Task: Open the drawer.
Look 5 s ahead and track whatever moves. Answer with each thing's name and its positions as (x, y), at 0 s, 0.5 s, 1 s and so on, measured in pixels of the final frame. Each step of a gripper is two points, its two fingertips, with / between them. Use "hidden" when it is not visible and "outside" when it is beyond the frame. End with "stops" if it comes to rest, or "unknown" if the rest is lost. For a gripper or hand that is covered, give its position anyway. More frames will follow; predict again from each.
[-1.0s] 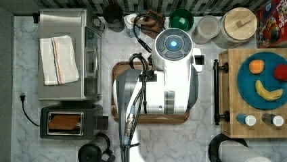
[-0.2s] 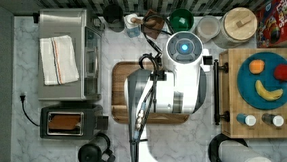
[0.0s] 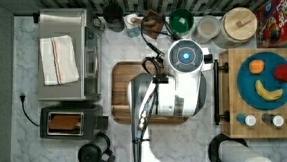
wooden drawer with black handle: (247, 93) (247, 93) (247, 93) (247, 93) (247, 93) (247, 93) (247, 93) (247, 93) (245, 93) (242, 93) (239, 93)
gripper: (185, 76)/(166, 64) (195, 85)/(175, 79) (208, 82)/(187, 80) (224, 78)/(202, 79) (231, 82)/(209, 81) (226, 79)/(206, 79) (224, 83)/(205, 84) (224, 86)/(206, 86) (222, 89)/(204, 89) (221, 89)/(203, 87) (212, 87)/(194, 85)

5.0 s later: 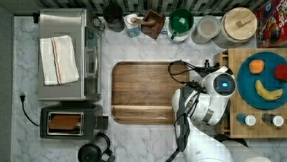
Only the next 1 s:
wooden drawer with black handle: (239, 93) (226, 93) (213, 93)
gripper: (212, 87)/(194, 85) (190, 87)/(172, 85) (178, 87)/(160, 85)

